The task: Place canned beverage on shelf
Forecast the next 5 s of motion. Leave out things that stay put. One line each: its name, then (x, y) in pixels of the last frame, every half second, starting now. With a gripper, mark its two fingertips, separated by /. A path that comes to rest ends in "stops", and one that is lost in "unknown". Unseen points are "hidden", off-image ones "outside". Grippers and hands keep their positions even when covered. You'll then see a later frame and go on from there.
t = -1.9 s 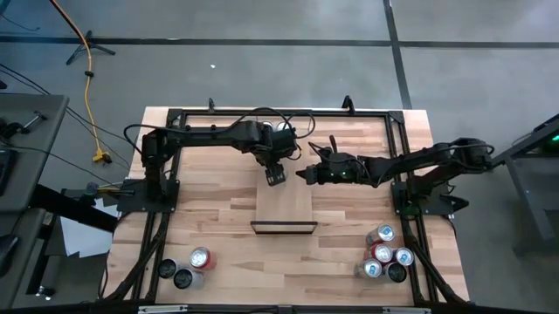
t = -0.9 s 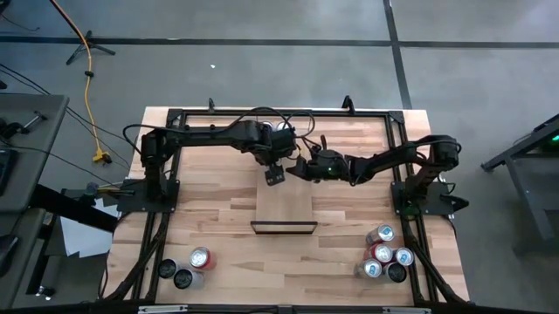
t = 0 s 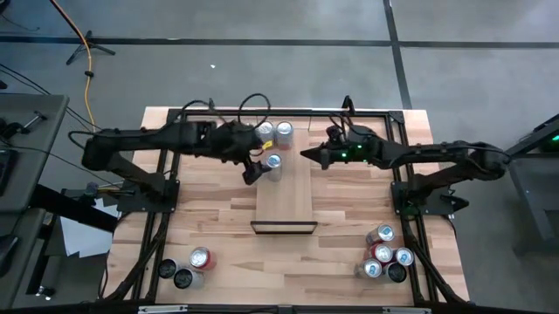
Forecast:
silver can with blue tab: (274, 167) (274, 167) (275, 167) (275, 166) (271, 161) (265, 156) (263, 155) (262, 155) (259, 156) (266, 156) (269, 156)
robot's left gripper: (261, 149)/(269, 168) (254, 161)/(263, 178) (261, 158)/(273, 172) (275, 156)/(286, 171) (275, 155)/(281, 161) (264, 146)/(271, 153) (263, 148)/(270, 154) (262, 147)/(269, 153) (258, 151)/(266, 156) (266, 147)/(275, 152) (268, 147)/(278, 154)
robot's right gripper: (301, 153)/(301, 153) (305, 158)/(305, 158) (306, 158)/(306, 158) (306, 155)/(306, 155) (306, 156)/(306, 156) (305, 156)/(305, 156) (306, 156)/(306, 156) (306, 157)/(306, 157) (311, 158)/(311, 158) (315, 149)/(315, 149) (315, 150)/(315, 150)

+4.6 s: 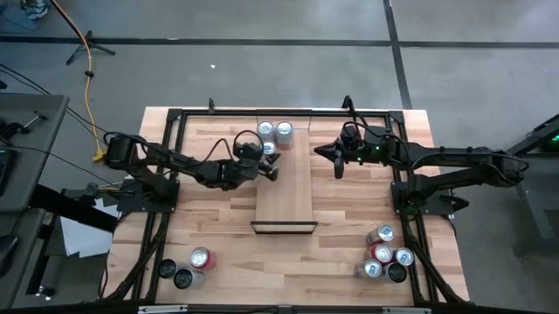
robot's left gripper: (267, 147)/(276, 153) (268, 147)/(278, 155) (267, 146)/(278, 155) (260, 137)/(275, 152) (258, 133)/(274, 151) (254, 129)/(270, 147) (271, 142)/(278, 162) (263, 156)/(264, 177) (259, 144)/(266, 165) (270, 149)/(275, 169) (272, 149)/(275, 157)
robot's right gripper: (315, 149)/(315, 149) (315, 150)/(315, 150) (315, 149)/(315, 149) (315, 149)/(315, 149) (315, 149)/(315, 149) (314, 148)/(314, 148) (320, 154)/(320, 154) (333, 157)/(333, 157) (333, 153)/(333, 153) stops

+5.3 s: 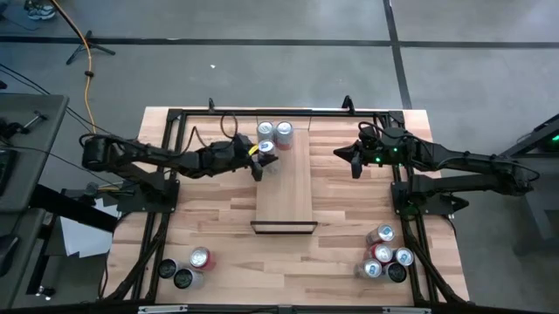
robot's left gripper: (270, 148)/(274, 154) (263, 145)/(272, 149) (270, 147)/(279, 152) (270, 150)/(281, 156) (268, 149)/(283, 158) (261, 140)/(278, 156) (265, 149)/(271, 167) (254, 140)/(265, 154) (254, 139)/(263, 152) (263, 146)/(266, 165) (276, 145)/(278, 165)

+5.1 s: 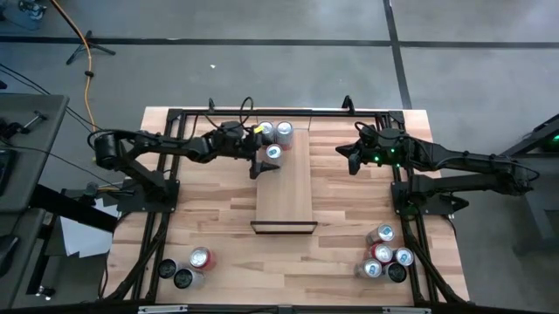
silver can with blue tab: (273, 159) (273, 160) (262, 147) (263, 149) stops
robot's left gripper: (278, 146)/(279, 166) (279, 152)/(279, 162) (262, 135)/(267, 144) (265, 136)/(271, 144) (269, 140)/(274, 149) (269, 140)/(274, 149) (268, 139)/(274, 150) (267, 135)/(275, 150) (261, 128)/(268, 145) (238, 135)/(242, 152) (235, 141)/(240, 156)
robot's right gripper: (336, 148)/(336, 148) (336, 148)/(336, 148) (337, 149)/(337, 149) (337, 150)/(337, 150) (337, 150)/(337, 150) (337, 150)/(337, 150) (337, 150)/(337, 150) (337, 150)/(337, 150) (337, 150)/(337, 150) (327, 137)/(327, 137) (291, 156)/(291, 156)

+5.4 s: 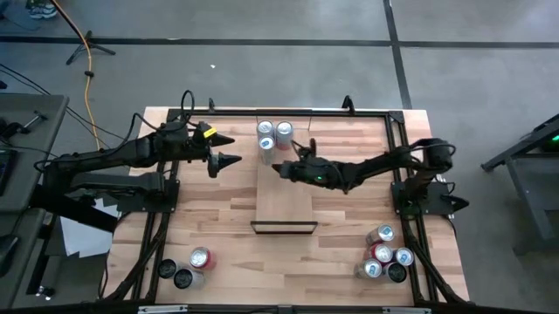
robot's left gripper: (235, 141)/(240, 156) (235, 142)/(240, 156) (235, 142)/(240, 156) (234, 143)/(239, 157) (233, 145)/(239, 158) (229, 136)/(240, 148) (254, 132)/(260, 151) (274, 129)/(275, 149) (274, 132)/(274, 150) (273, 134)/(272, 147) (270, 133)/(272, 143)
robot's right gripper: (272, 165)/(272, 165) (266, 163)/(266, 163) (268, 157)/(268, 157) (270, 155)/(270, 155) (274, 155)/(274, 155) (280, 150)/(280, 150) (301, 147)/(301, 147) (312, 145)/(312, 145) (315, 150)/(315, 150) stops

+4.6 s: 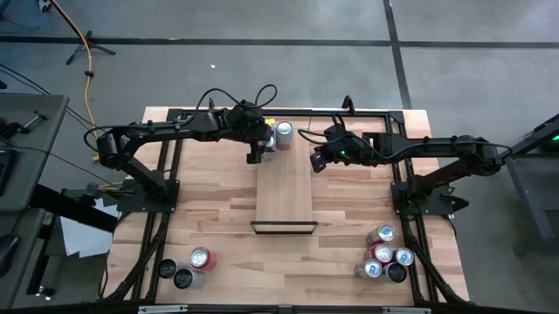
robot's left gripper: (273, 135)/(273, 146) (270, 131)/(272, 141) (265, 131)/(267, 140) (266, 131)/(268, 143) (267, 132)/(269, 145) (267, 112)/(270, 124) (254, 119)/(254, 119) (256, 115)/(256, 115) (260, 118)/(260, 118) (262, 123)/(262, 123) (264, 127)/(264, 127)

